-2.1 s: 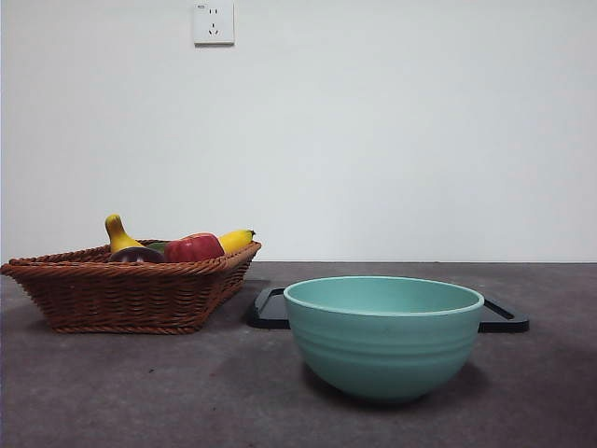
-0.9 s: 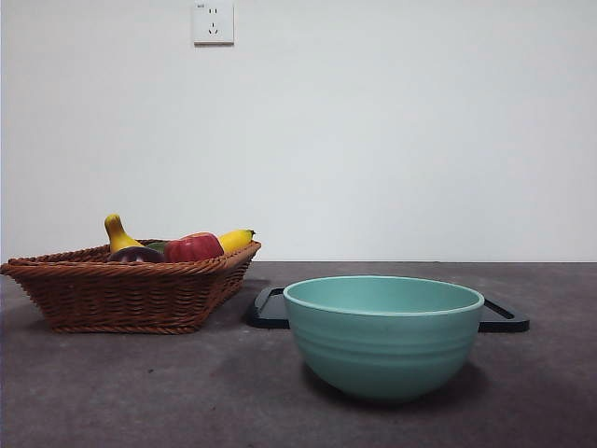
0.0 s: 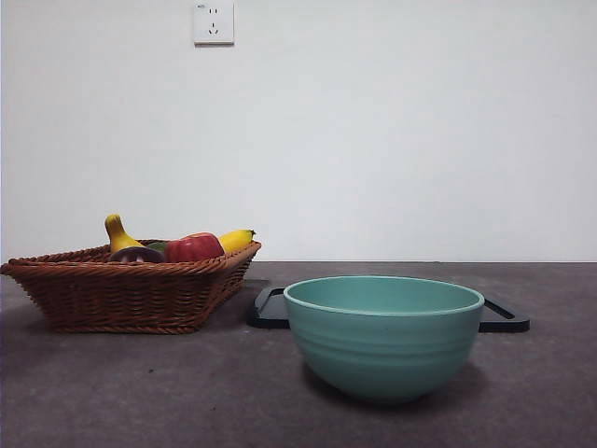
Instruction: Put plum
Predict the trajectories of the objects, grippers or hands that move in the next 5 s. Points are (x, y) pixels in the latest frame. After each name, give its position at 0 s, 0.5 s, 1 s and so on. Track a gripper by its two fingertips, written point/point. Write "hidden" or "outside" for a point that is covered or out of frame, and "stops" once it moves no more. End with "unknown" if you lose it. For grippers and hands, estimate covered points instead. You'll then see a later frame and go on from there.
dark purple plum: (137, 278) (137, 278) (137, 278) (137, 278) (137, 278) (137, 278) (137, 277) (142, 244) (245, 119) (357, 216) (381, 308)
left gripper: outside outside outside outside (72, 143)/(140, 115) (107, 253)/(174, 244) (108, 280)/(171, 274) (116, 241)/(176, 242) (207, 122)/(284, 109) (320, 217)/(404, 210) (349, 304)/(431, 310)

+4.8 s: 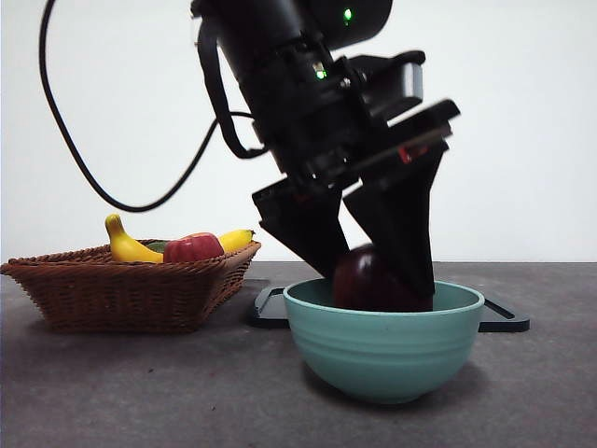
dark purple plum: (382, 293) (380, 325) (383, 325) (386, 326) (386, 326) (386, 326) (386, 326) (386, 326) (387, 325) (369, 232) (376, 257)
teal bowl: (383, 337) (381, 337) (382, 337) (383, 338) (383, 338) (383, 338) (383, 338) (383, 338) (384, 338) (366, 240) (374, 263)
left gripper: (349, 290)/(431, 296) (348, 317)/(431, 322) (300, 165)/(369, 145) (226, 40)/(280, 5) (106, 68)/(147, 10) (75, 131)/(110, 23) stops
right gripper: outside outside outside outside outside outside (489, 153)/(544, 200) (439, 275)/(474, 280) (428, 307)/(444, 302) (411, 219)/(424, 218) (414, 245)/(424, 245)

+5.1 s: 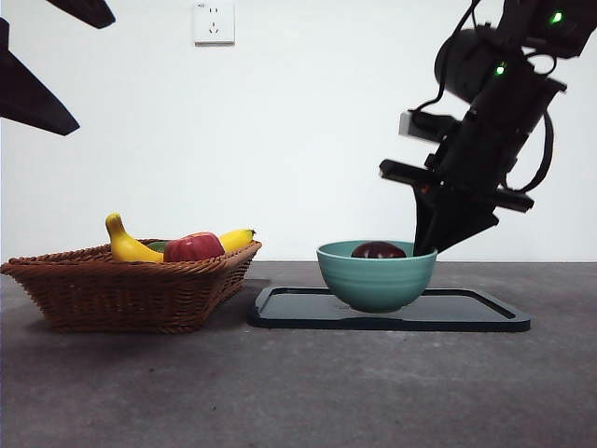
left gripper: (75, 131)/(110, 23) (75, 131)/(110, 23) (75, 131)/(110, 23) (75, 131)/(110, 23) (75, 131)/(110, 23) (86, 123)/(124, 18) (200, 81)/(254, 11) (298, 139)/(350, 103) (337, 228)/(390, 213) (344, 243)/(397, 235) (350, 261)/(403, 259)
right gripper: (416, 258)/(425, 257) (403, 259)/(433, 265) (453, 68)/(485, 82) (551, 8)/(580, 44) (554, 1)/(585, 44) stops

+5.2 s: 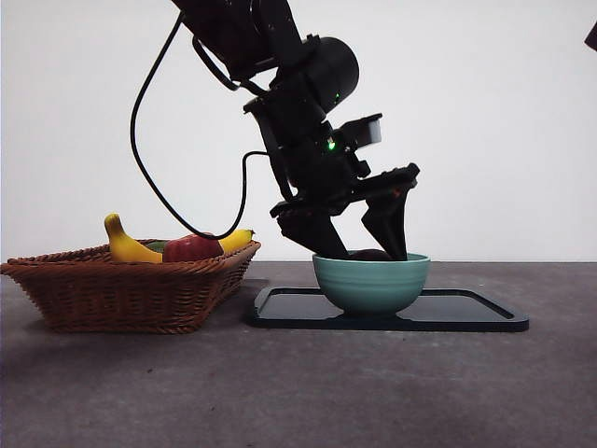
dark purple plum: (373, 277) (375, 276) (342, 162) (238, 44) (155, 110) (127, 233) (129, 270) (135, 275) stops
left gripper: (352, 269)/(406, 268) (357, 267)/(401, 266) (322, 155)/(366, 147) (214, 38)/(261, 24) (129, 99)/(181, 93) (105, 220)/(154, 218) (106, 258)/(155, 259) (103, 227)/(159, 222) (71, 114)/(115, 73) (25, 55)/(59, 0) (9, 49)/(42, 0)
right gripper: (556, 0)/(588, 45) (556, 0)/(588, 45) (556, 0)/(588, 45) (555, 0)/(587, 44) (554, 0)/(586, 44) (554, 0)/(586, 44) (554, 0)/(586, 44) (553, 0)/(585, 43) (552, 0)/(584, 42) (552, 0)/(584, 42) (523, 42)/(559, 75)

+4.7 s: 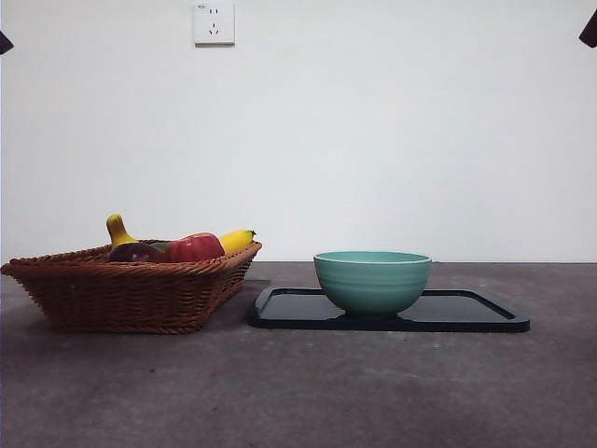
teal bowl: (372, 283) (372, 283) (372, 283) (372, 283) (369, 271) (381, 213) (385, 211) (384, 308) (387, 338) stops
right gripper: (552, 0)/(584, 42) (505, 69)/(543, 97) (421, 175)/(456, 186) (402, 258)/(435, 266) (411, 252)/(422, 251) (427, 184)/(443, 185) (434, 177)/(452, 177) (432, 274)/(449, 271) (418, 300)/(462, 296) (410, 199)/(482, 217) (488, 33)/(560, 102)

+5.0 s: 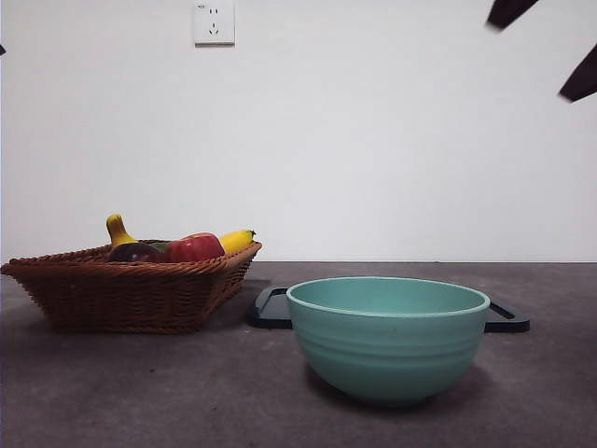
left gripper: (3, 52)/(35, 0) (3, 52)/(34, 0) (10, 28)/(27, 1) (15, 13)/(22, 2) outside outside outside outside outside outside outside
right gripper: (493, 26)/(564, 98) (552, 0)/(591, 50) (557, 1)/(577, 25) (561, 2)/(569, 10) (561, 2)/(569, 10) (561, 2)/(569, 10) (561, 2)/(569, 10) (561, 2)/(569, 10) (561, 2)/(569, 10) outside outside

